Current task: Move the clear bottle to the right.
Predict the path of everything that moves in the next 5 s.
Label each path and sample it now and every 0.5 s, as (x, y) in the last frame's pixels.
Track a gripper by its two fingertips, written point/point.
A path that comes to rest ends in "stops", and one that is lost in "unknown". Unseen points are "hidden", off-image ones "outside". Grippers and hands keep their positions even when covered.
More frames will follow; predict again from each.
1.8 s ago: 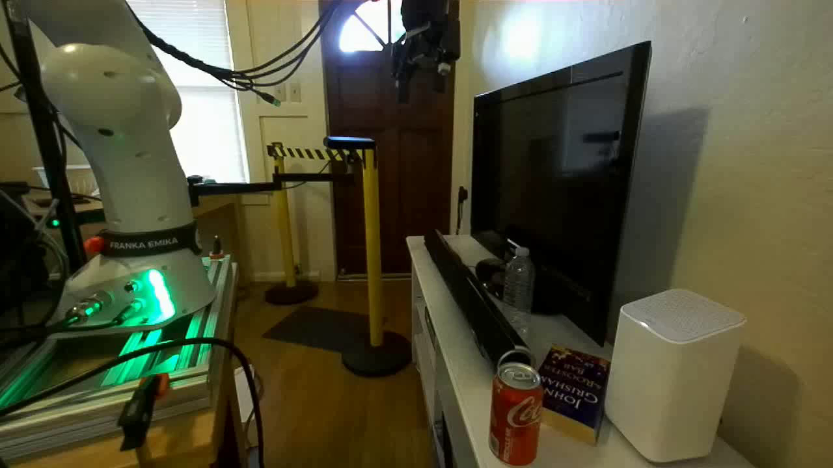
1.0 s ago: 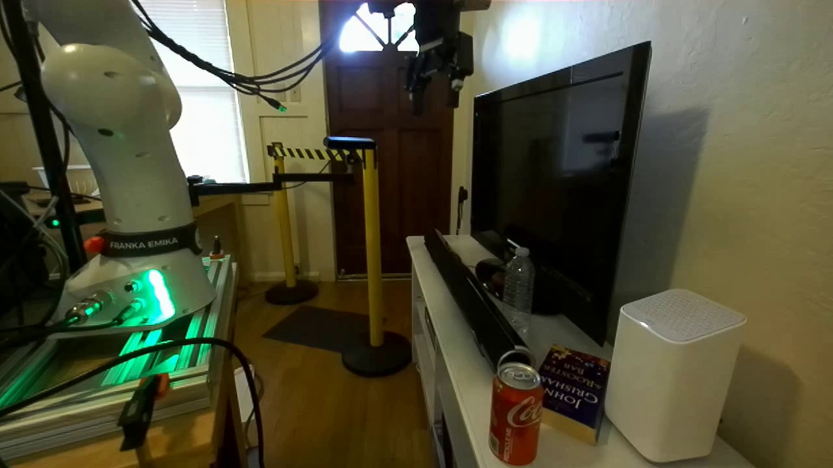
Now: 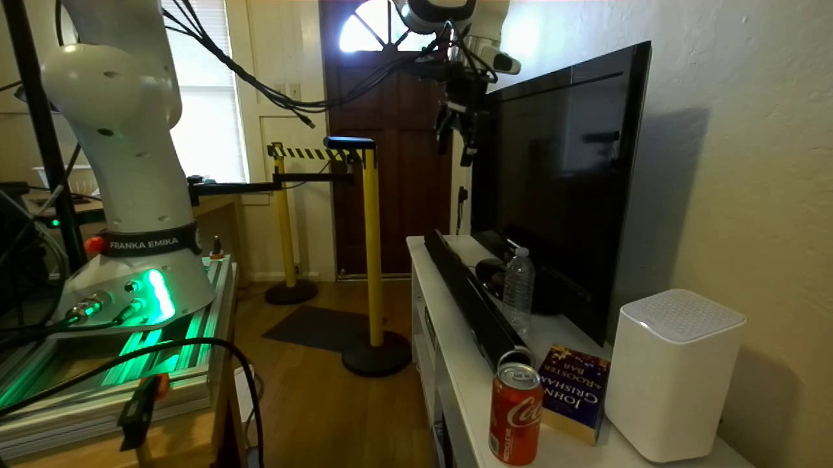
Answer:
clear plastic bottle: (518, 292) (518, 292) (518, 292) (518, 292) (518, 292) (518, 292) (518, 292) (515, 280) (512, 263) (508, 246) (504, 244)
gripper: (466, 166)/(443, 155) (478, 181)/(456, 170) (500, 203)/(477, 192) (514, 222)/(490, 211) (527, 234)/(502, 221) (536, 243)/(511, 230) (535, 253)/(517, 242) (529, 257)/(518, 250) (523, 241)/(515, 236) (520, 205)/(516, 201) (511, 201)/(509, 197)

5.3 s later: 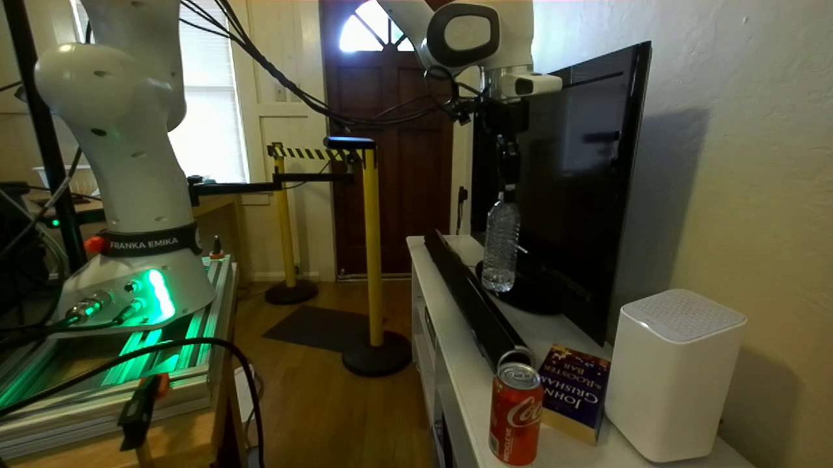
clear plastic bottle: (501, 243) (557, 261) (594, 288) (600, 318) (594, 349) (589, 380) (590, 400) (588, 407) stops
gripper: (511, 202)/(509, 198) (561, 208)/(563, 202) (604, 215)/(612, 208) (606, 255)/(618, 247) (605, 296)/(617, 286) (589, 320)/(601, 309) (591, 339)/(603, 328) (592, 348)/(604, 337) (590, 350)/(602, 339) (593, 344)/(618, 316) (563, 281)/(577, 264)

